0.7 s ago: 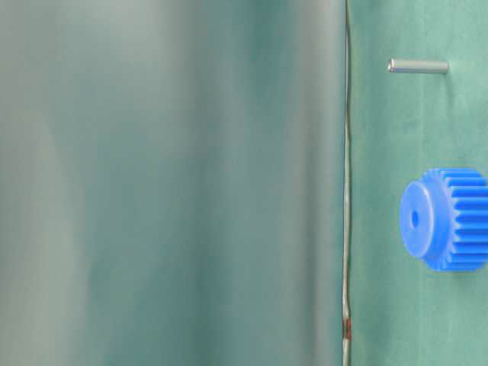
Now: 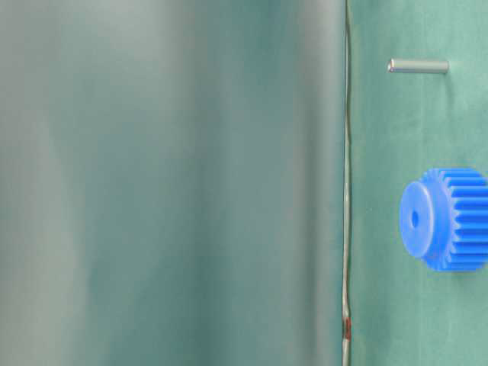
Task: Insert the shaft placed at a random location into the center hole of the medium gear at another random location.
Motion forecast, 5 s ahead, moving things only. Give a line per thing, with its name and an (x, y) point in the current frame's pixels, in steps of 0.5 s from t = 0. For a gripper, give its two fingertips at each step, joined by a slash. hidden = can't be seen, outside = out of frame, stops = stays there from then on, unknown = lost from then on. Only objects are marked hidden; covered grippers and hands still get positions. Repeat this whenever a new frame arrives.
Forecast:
silver metal shaft: (419, 66) (419, 66) (419, 66) (418, 66) (404, 66) (354, 67) (336, 82) (340, 151) (345, 214) (380, 215) (369, 220)
black robot gripper: outside outside (392, 72)/(371, 65) (407, 72)/(389, 67) (389, 71)/(385, 69) (338, 70)/(334, 69) (320, 85)/(316, 84) (324, 155)/(320, 154) (328, 219)/(325, 217) (363, 222)/(359, 220) (351, 226)/(348, 224)

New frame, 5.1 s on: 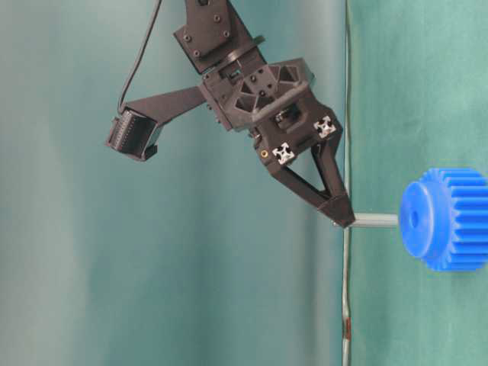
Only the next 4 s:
silver metal shaft: (366, 220) (380, 226) (373, 225) (378, 220) (392, 221) (410, 219) (427, 218) (436, 219) (436, 219)
black robot gripper: (348, 226)/(345, 224) (363, 235)/(359, 233) (356, 234)/(352, 231) (362, 228)/(358, 226) (377, 229)/(373, 226) (397, 227)/(393, 225) (410, 225)/(404, 223) (410, 228)/(396, 221) (408, 234)/(384, 220)

